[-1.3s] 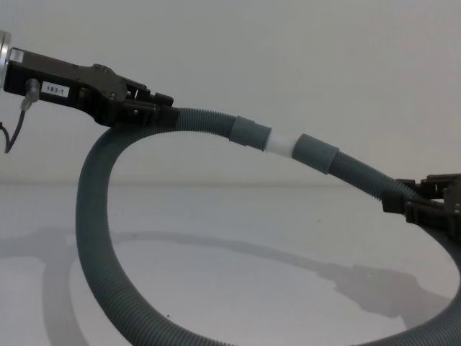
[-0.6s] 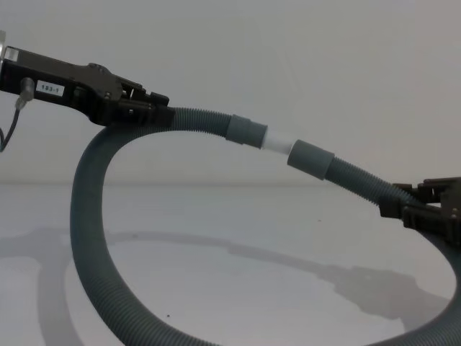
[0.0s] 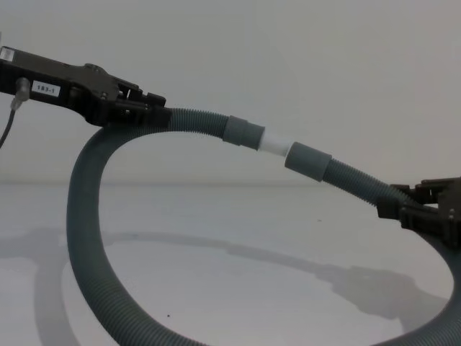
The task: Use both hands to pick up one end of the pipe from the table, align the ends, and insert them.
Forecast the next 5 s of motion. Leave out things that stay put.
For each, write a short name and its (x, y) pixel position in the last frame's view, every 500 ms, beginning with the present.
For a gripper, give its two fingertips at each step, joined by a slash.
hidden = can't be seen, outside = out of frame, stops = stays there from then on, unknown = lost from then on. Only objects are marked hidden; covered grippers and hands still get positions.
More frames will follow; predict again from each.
gray corrugated hose: (264, 244) (263, 244) (263, 245) (262, 245) (261, 246) (260, 246) (261, 248) (265, 252) (269, 248) (273, 244) (277, 241)
robot's left gripper: (166, 105)/(170, 115) (168, 107)/(172, 116) (170, 110)/(174, 119) (167, 113)/(171, 122) (165, 115)/(169, 124) (166, 118)/(170, 127) (167, 118)/(170, 126) (173, 121)/(175, 129) (182, 121)/(185, 130) (193, 119)/(196, 128) (196, 118)/(200, 127)
robot's right gripper: (377, 204)/(385, 194) (375, 205)/(383, 194) (373, 203)/(382, 193) (372, 201)/(381, 192) (371, 197)/(380, 188) (369, 193)/(377, 185) (368, 197)/(375, 187) (367, 201)/(374, 189) (363, 195)/(371, 184) (363, 184)/(372, 175) (366, 176)/(375, 168)

